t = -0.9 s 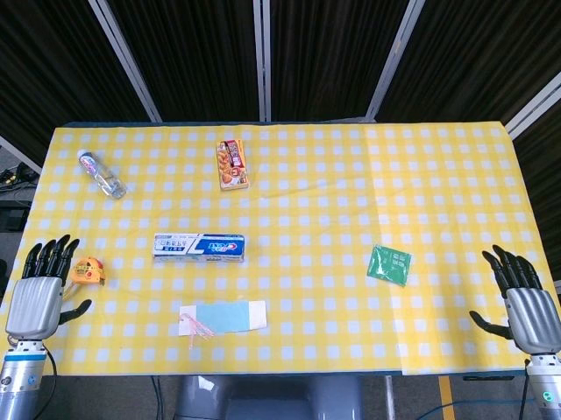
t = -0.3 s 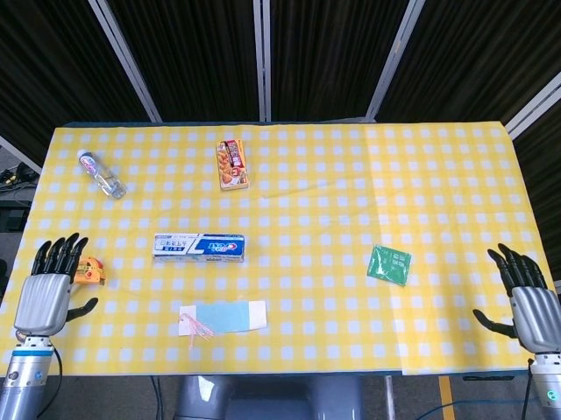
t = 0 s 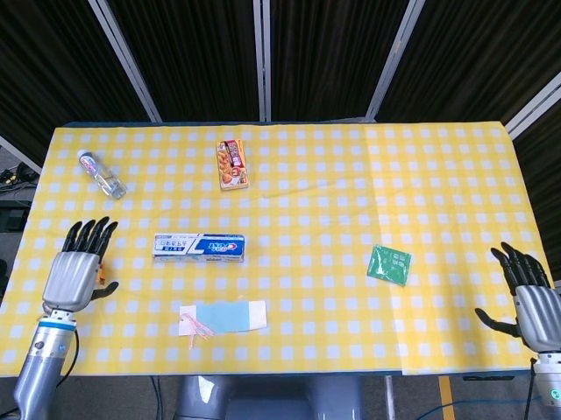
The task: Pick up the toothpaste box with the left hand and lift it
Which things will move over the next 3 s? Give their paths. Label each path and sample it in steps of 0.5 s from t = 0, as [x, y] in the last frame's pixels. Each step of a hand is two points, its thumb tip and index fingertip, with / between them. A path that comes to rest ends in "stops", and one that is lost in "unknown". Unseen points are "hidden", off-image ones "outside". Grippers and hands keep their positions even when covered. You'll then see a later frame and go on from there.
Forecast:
blue and white toothpaste box: [199, 248] [199, 248] [199, 248] [196, 250] [195, 232] [236, 202] [234, 185]
left robot hand: [117, 284]/[117, 223] [159, 264]/[171, 212] [196, 268]/[210, 222] [205, 266]/[216, 232] [207, 248]/[218, 215] [248, 219]/[249, 185] [246, 208]/[251, 168]
right robot hand: [476, 310]/[492, 249] [481, 307]/[500, 246] [488, 304]/[511, 243] stops

